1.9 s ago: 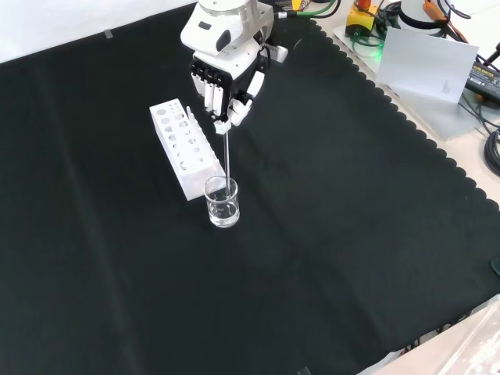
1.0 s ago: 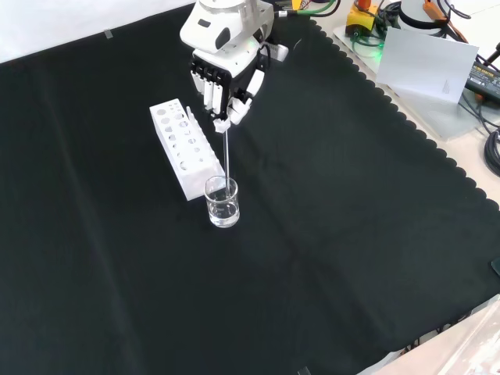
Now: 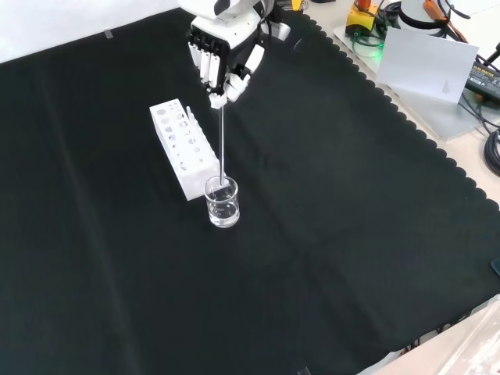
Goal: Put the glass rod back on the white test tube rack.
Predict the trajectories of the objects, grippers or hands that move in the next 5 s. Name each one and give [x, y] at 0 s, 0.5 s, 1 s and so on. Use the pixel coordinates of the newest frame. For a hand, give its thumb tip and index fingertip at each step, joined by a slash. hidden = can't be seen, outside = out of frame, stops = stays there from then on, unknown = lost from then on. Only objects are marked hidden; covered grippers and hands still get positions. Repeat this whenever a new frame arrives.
glass rod: [221, 140] [218, 126] [206, 108] [191, 90] [183, 81] [181, 81] [177, 90] [175, 93] [174, 92] [173, 92] [175, 96]
white five-fingered robot hand: [229, 98]/[219, 105] [227, 81]/[216, 87] [214, 63]/[203, 69] [199, 46]/[187, 51] [191, 39]/[178, 43] [189, 41]/[176, 45] [184, 50]/[172, 54] [181, 55]/[169, 59] [180, 53]/[167, 57] [178, 52]/[166, 56] [180, 56]/[167, 60]

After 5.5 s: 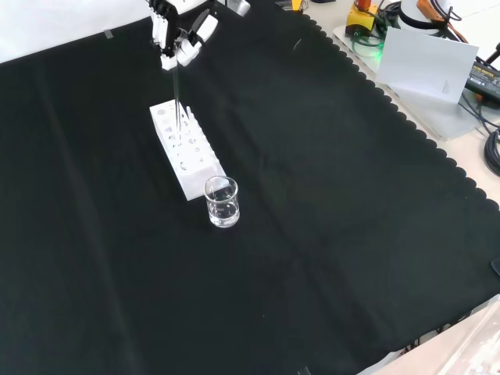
glass rod: [177, 101] [177, 106] [176, 118] [176, 123] stops
white five-fingered robot hand: [182, 62]/[170, 66] [181, 68]/[169, 72] [179, 81]/[168, 86] [179, 88]/[168, 94] [179, 94]/[169, 100] [180, 100]/[169, 106] [181, 100]/[171, 105] [182, 99]/[172, 103] [181, 100]/[169, 105] [181, 100]/[166, 106] [182, 98]/[163, 105]

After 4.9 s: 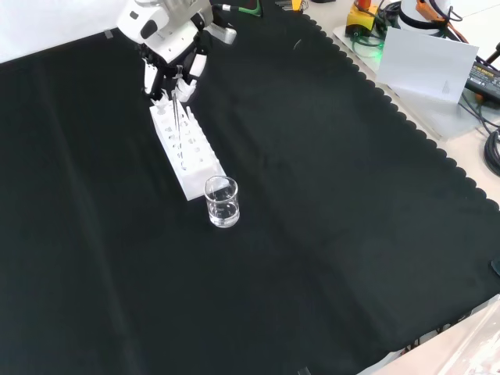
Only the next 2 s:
white five-fingered robot hand: [181, 98]/[163, 105] [182, 97]/[162, 104] [181, 83]/[160, 91] [183, 75]/[161, 82] [184, 71]/[162, 77]

